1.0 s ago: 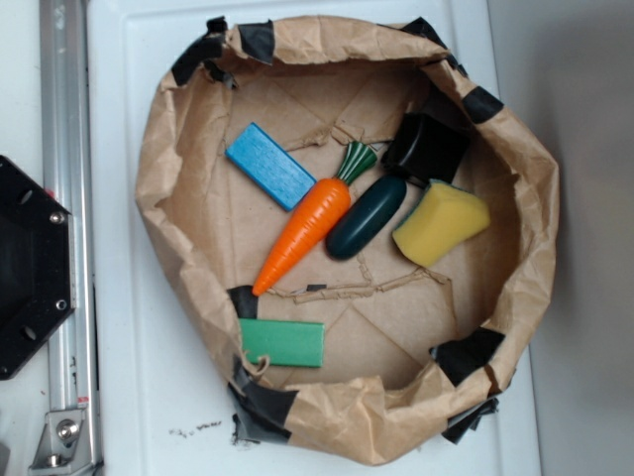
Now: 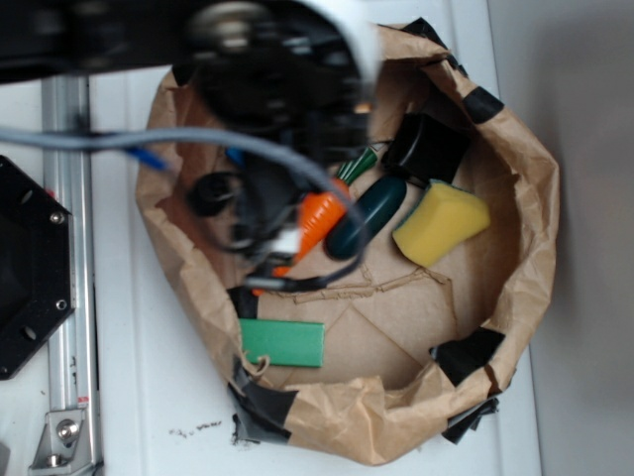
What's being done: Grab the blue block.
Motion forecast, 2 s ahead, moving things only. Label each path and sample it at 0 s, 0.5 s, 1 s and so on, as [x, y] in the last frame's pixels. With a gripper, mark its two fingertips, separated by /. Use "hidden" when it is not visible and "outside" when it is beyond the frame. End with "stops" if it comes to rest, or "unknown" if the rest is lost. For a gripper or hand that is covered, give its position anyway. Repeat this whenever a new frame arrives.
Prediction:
blue wooden block: [271, 167] [271, 167] [271, 167] [289, 162] [306, 157]
black robot gripper: [269, 216]/[339, 127] [248, 208]/[307, 137] [256, 186]/[286, 152] [272, 182]/[304, 146] [289, 178]/[322, 139]

